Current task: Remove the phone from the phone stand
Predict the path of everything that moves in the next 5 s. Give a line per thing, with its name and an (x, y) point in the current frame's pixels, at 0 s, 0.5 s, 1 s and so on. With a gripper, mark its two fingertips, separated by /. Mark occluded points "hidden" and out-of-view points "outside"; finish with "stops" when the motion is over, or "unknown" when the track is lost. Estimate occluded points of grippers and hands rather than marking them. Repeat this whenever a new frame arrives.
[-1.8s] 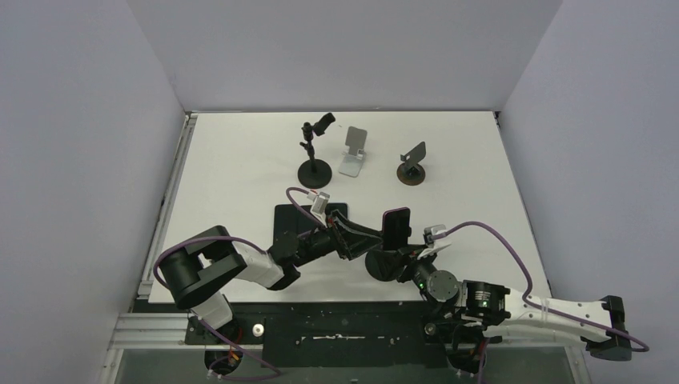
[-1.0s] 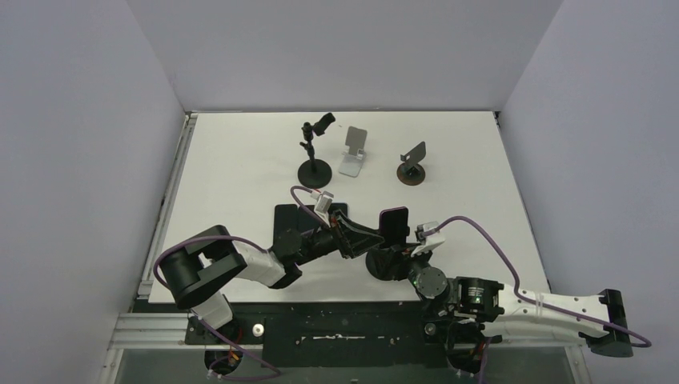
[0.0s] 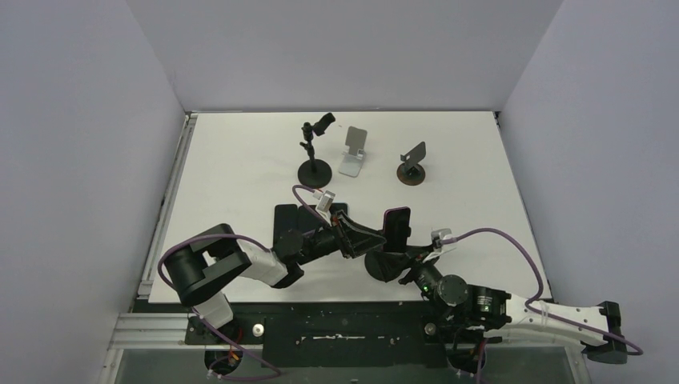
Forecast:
robot's right gripper: (376, 252)/(394, 245) (377, 253)/(393, 247) (378, 253)/(392, 248) (378, 248)/(398, 243) (379, 251)/(402, 243) (380, 244)/(411, 229) (362, 224)/(399, 215) (374, 223)/(411, 216) (374, 220)/(410, 213) (372, 225)/(404, 216) (377, 225)/(402, 218)

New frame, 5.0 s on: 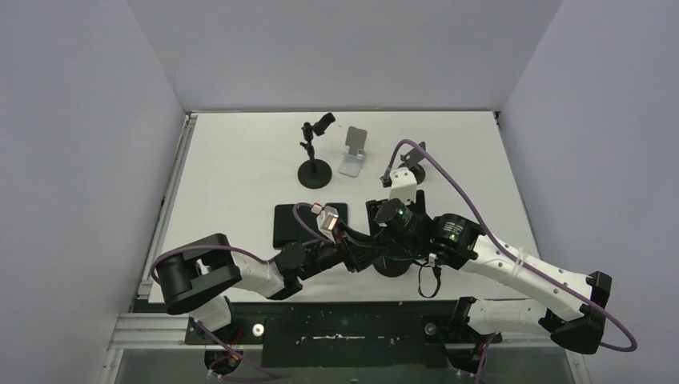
black phone with purple edge: (390, 225) (392, 225) (392, 225) (391, 225) (391, 224) (395, 231) (388, 239) (379, 238) (366, 228) (348, 224) (347, 224)
robot's left gripper: (385, 242)/(388, 247) (380, 238)/(385, 245) (378, 234)/(383, 240) (382, 235)/(383, 236) (382, 233)/(383, 234) (383, 231)/(384, 233) (383, 228)/(384, 229) (362, 239)/(371, 244) (328, 209)/(337, 231) (337, 225)/(350, 240) (343, 235)/(343, 236)
robot's right gripper: (377, 224)/(402, 218) (377, 222)/(402, 217) (377, 222)/(402, 216) (377, 220)/(402, 216) (379, 218)/(404, 217) (383, 219)/(405, 221) (376, 219)/(396, 219) (365, 227)/(385, 222) (345, 209)/(367, 204) (327, 210)/(350, 205) (329, 206)/(359, 202)

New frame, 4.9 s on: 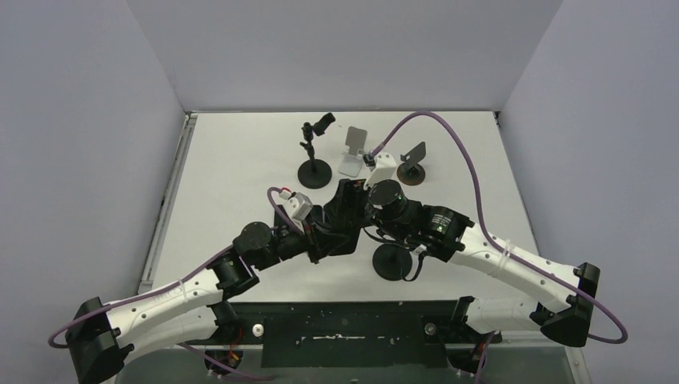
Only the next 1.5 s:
black phone with purple edge: (345, 223) (355, 226) (362, 227) (368, 226)
robot's left gripper: (347, 234)/(348, 234) (345, 244)/(346, 244) (371, 228)/(372, 228) (369, 231)/(374, 230)
robot's right gripper: (327, 207)/(352, 203) (366, 195)/(397, 194) (375, 200)/(405, 200) (379, 200)/(409, 200)

